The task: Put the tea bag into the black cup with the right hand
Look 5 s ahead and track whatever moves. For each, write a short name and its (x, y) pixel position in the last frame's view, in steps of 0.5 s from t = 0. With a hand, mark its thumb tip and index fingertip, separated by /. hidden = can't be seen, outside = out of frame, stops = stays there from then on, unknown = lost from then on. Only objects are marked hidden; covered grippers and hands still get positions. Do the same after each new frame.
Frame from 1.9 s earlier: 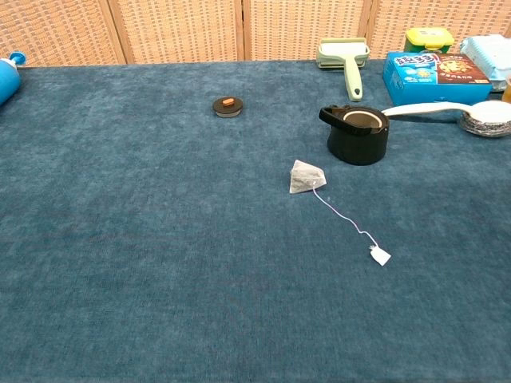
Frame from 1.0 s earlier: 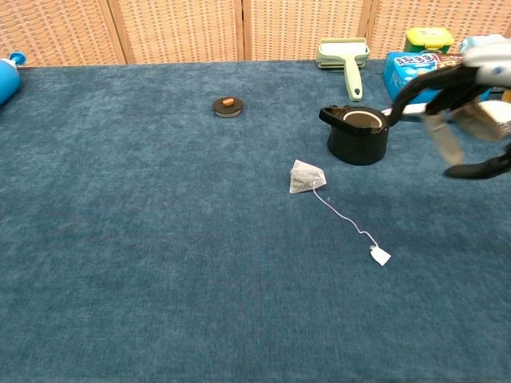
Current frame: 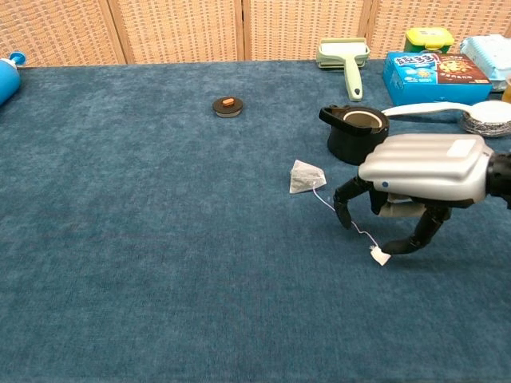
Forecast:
right robot hand: (383, 249)/(348, 227) (393, 259)/(367, 243) (399, 261)/(374, 246) (400, 263)/(376, 248) (398, 263)/(378, 251) (396, 267)/(379, 255) (393, 263)/(382, 253) (390, 260)/(384, 253) (389, 257)/(386, 252) (389, 256)/(386, 252) (390, 232)/(388, 227)

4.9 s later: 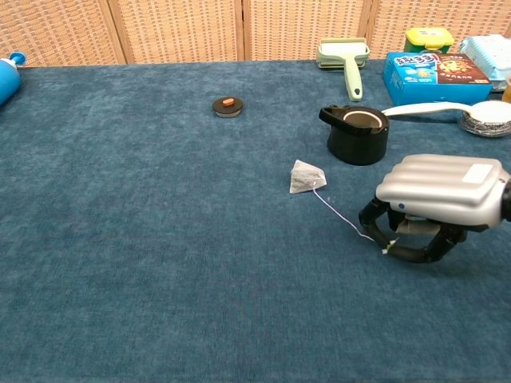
white tea bag with string and tag: (307, 178) (307, 178) (351, 161) (377, 134) (376, 92) (378, 106) (370, 116) (358, 119) stops
right robot hand: (389, 250)/(386, 245) (397, 162)/(394, 156) (412, 82)/(410, 76) (422, 34)/(420, 28) outside outside (396, 9)/(393, 7) (394, 39)/(393, 34) (409, 92)/(404, 89) (425, 124)/(401, 119) (428, 104)/(384, 103)

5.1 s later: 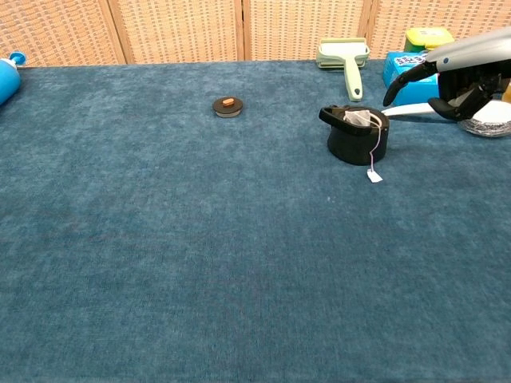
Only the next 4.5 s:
right robot hand: (430, 101)/(386, 105) (429, 115)/(390, 120) (416, 120)/(378, 121) (400, 124)/(369, 118) (383, 131)/(356, 120) (386, 119)/(355, 120) (409, 74)/(370, 70) outside outside outside

